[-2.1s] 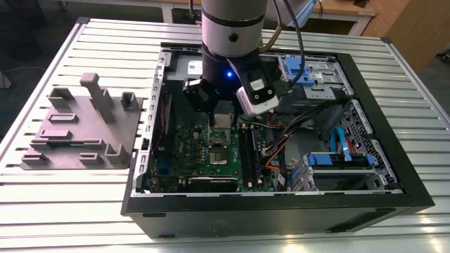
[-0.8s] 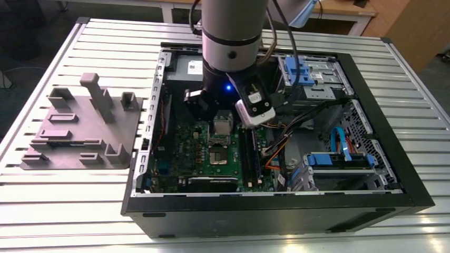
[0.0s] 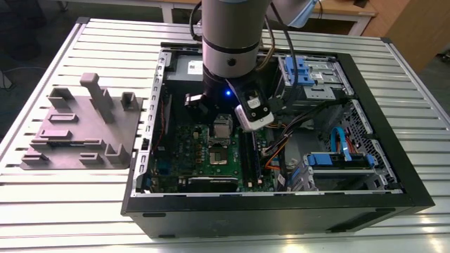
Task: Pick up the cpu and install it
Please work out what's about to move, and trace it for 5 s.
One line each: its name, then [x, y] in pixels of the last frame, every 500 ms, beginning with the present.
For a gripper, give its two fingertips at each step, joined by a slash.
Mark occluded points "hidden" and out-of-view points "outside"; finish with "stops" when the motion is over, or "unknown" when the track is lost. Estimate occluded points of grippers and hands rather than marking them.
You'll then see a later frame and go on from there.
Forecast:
square silver CPU: [221, 131] [221, 135] [221, 139] [221, 143] [221, 147] [221, 150] [220, 151] stops
gripper: [233, 135]/[214, 135] [232, 138]/[214, 138] [232, 147]/[214, 147] [232, 149]/[214, 149] [232, 151]/[214, 151] [231, 153]/[214, 153] [231, 155]/[214, 155] stops

